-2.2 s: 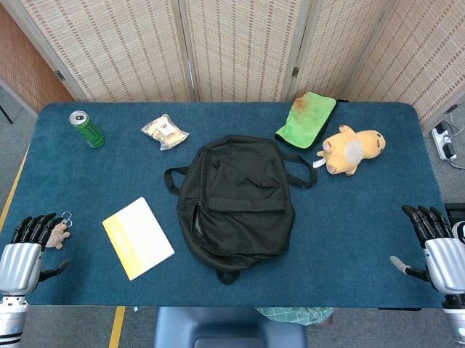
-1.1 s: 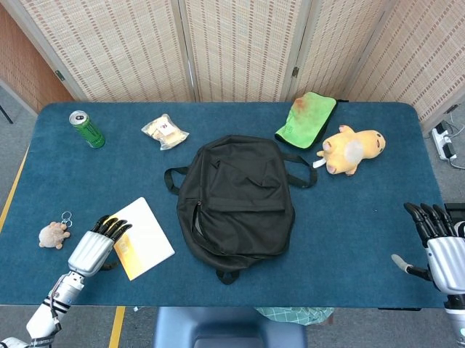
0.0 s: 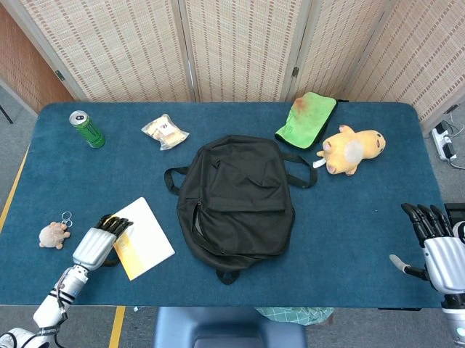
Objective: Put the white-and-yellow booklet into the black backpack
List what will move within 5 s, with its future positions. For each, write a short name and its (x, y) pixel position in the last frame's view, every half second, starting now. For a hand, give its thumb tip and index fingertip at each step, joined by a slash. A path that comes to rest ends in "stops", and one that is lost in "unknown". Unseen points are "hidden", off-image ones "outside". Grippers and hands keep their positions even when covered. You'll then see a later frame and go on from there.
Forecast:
white-and-yellow booklet: (138, 239) (145, 236) (149, 229) (151, 224) (153, 222) (152, 222) (145, 223) (143, 227) (144, 229) stops
left robot hand: (121, 259)/(133, 223) (130, 258)/(139, 228) (137, 250)/(144, 227) (142, 244)/(147, 228) (144, 242)/(147, 229) (144, 242)/(144, 233) (136, 244)/(135, 237) (131, 251)/(129, 244) (132, 253)/(129, 247) stops
right robot hand: (390, 256)/(402, 205) (392, 256)/(404, 205) (395, 257)/(408, 206) (396, 257)/(409, 207) (397, 257)/(410, 206) (396, 257)/(409, 206) (381, 259)/(387, 208) (334, 262)/(326, 219) (279, 262)/(264, 228) (269, 254)/(253, 222) (266, 247)/(251, 217)

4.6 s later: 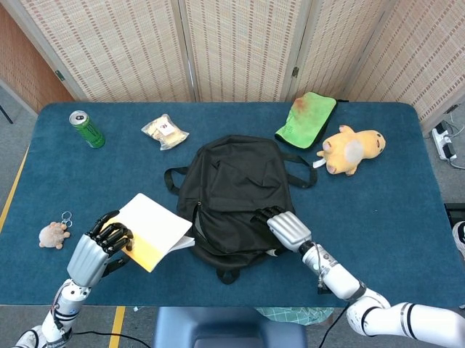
white-and-yellow booklet: (146, 233) (145, 231) (146, 232) (146, 232) (148, 232) (166, 238) (194, 236) (219, 231) (234, 228) (234, 221) (229, 209)
left robot hand: (132, 255)/(129, 249) (133, 255)/(130, 249) (133, 256)/(131, 250) (134, 255)/(131, 250) (134, 256)/(132, 251) (148, 262)/(147, 257) (173, 258)/(173, 253) (198, 251)/(202, 244) (216, 245)/(221, 239) (220, 237)/(225, 231) (214, 221)/(216, 213)
right robot hand: (267, 252)/(251, 220) (266, 245)/(250, 216) (270, 242)/(253, 216) (267, 244)/(252, 221) (254, 227)/(246, 215) (250, 184)/(247, 175) (243, 160)/(244, 153) (239, 157)/(241, 149) (237, 157)/(239, 148) (234, 159)/(235, 150) (230, 162)/(231, 153)

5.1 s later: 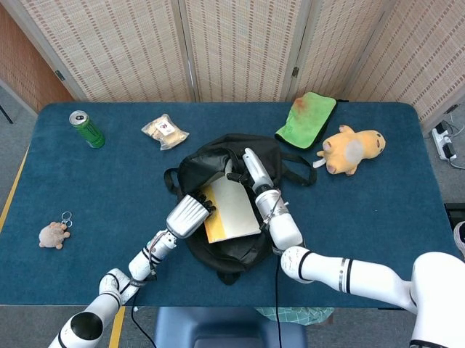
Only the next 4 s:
left robot hand: (213, 218)/(214, 210) (210, 207)/(212, 199) (211, 207)/(214, 194) (209, 218)/(216, 195) (196, 226)/(203, 196) (154, 230)/(156, 196) (110, 237)/(108, 200) (85, 250)/(80, 212) (59, 264)/(53, 224)
right robot hand: (230, 162)/(230, 154) (230, 163)/(231, 154) (232, 162)/(235, 154) (236, 161)/(238, 153) (239, 161)/(241, 153) (236, 187)/(235, 165) (253, 217)/(252, 180) (308, 228)/(310, 189) (362, 240)/(367, 198)

